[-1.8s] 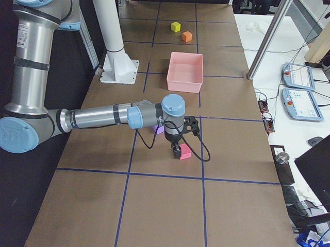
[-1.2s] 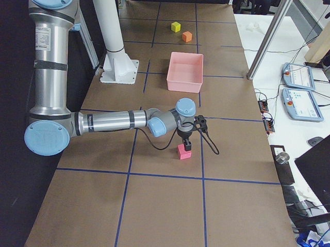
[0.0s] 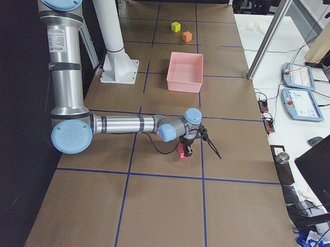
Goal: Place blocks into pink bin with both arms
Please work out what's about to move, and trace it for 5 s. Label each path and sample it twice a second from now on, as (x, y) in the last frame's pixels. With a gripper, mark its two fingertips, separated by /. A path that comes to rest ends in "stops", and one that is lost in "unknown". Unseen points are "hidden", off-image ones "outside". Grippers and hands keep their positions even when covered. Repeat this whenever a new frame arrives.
red block: (184, 151) (189, 120) (195, 90) (193, 86) (191, 82) (189, 79) hidden hidden hidden hidden hidden
robot's left gripper: outside outside outside outside outside (194, 5)/(187, 8) (193, 18)/(185, 21) (191, 26)/(184, 29) (188, 31)/(181, 34) stops
robot's right gripper: (182, 145)/(186, 156) (190, 126)/(192, 134) (194, 87)/(194, 95) (189, 63)/(187, 69) (192, 59)/(189, 67) (200, 72)/(200, 82) (203, 99)/(207, 111) (194, 111)/(200, 124) (192, 113)/(197, 126) stops

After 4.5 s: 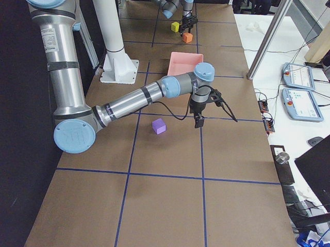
orange block: (188, 38) (188, 38) (188, 38) (188, 38) (188, 38) (188, 38) (192, 31) (191, 36) (186, 49) (179, 66) (174, 77)
robot's left gripper: (189, 33)/(182, 36) (190, 32)/(183, 35) (191, 32)/(184, 36) (191, 33)/(184, 37) (190, 36)/(183, 40) (190, 36)/(185, 39) (194, 29)/(190, 32) (194, 32)/(191, 36) (187, 44)/(186, 49) (185, 45)/(184, 51) (185, 45)/(184, 52)
robot's right gripper: (192, 113)/(197, 127) (192, 113)/(197, 127) (192, 113)/(197, 127) (192, 114)/(197, 127) (192, 114)/(197, 128) (192, 114)/(196, 127) (191, 114)/(196, 127) (190, 115)/(195, 129) (189, 109)/(193, 122) (176, 102)/(180, 115) (162, 108)/(167, 119)

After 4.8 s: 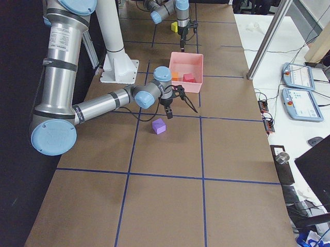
purple block: (159, 126) (159, 127) (160, 127) (161, 125) (163, 122) (169, 105) (177, 82) (186, 58) (186, 61) (185, 63) (183, 65)
robot's left gripper: (185, 45)/(184, 52) (185, 45)/(184, 52) (185, 45)/(184, 52) (185, 45)/(184, 52) (185, 45)/(183, 51) (187, 39)/(183, 45) (194, 23)/(188, 27) (194, 9)/(187, 13) (192, 8)/(186, 12) (189, 10)/(183, 14) (183, 15)/(176, 19)
robot's right gripper: (166, 106)/(170, 118) (158, 114)/(164, 125) (156, 120)/(162, 131) (155, 123)/(161, 133) (156, 123)/(160, 130) (166, 106)/(168, 113) (177, 78)/(178, 85) (183, 56)/(182, 63) (185, 47)/(183, 53) (187, 47)/(185, 56) (189, 61)/(189, 71)

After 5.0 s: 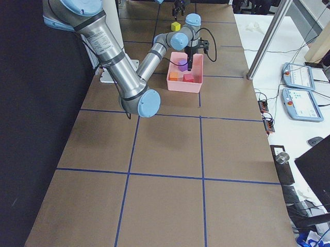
yellow block: (176, 27) (176, 27) (176, 27) (176, 27) (176, 28) (177, 27) (179, 27) (185, 28) (189, 37) (191, 62) (191, 71)
robot's left gripper: (183, 15)/(176, 19) (181, 18)/(175, 23) (180, 21)/(174, 25) (179, 22)/(173, 26) (178, 26)/(172, 30) (175, 29)/(171, 32) (181, 28)/(178, 30) (189, 26)/(186, 28) (189, 35)/(188, 38) (187, 47)/(186, 52) (187, 43)/(185, 50)
robot's right gripper: (189, 61)/(189, 71) (191, 69)/(192, 79) (191, 70)/(192, 81) (190, 72)/(192, 82) (190, 73)/(191, 83) (190, 73)/(191, 83) (190, 73)/(192, 83) (192, 81)/(196, 92) (192, 105)/(198, 118) (185, 124)/(193, 138) (180, 131)/(188, 146)

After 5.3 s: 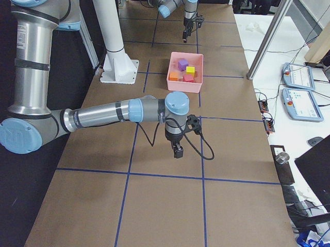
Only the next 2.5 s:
robot's left gripper: (190, 36)/(186, 42) (197, 17)/(193, 22) outside/(191, 0) outside outside outside
robot's right gripper: (170, 140)/(176, 156) (157, 151)/(159, 169) (160, 150)/(161, 168) stops

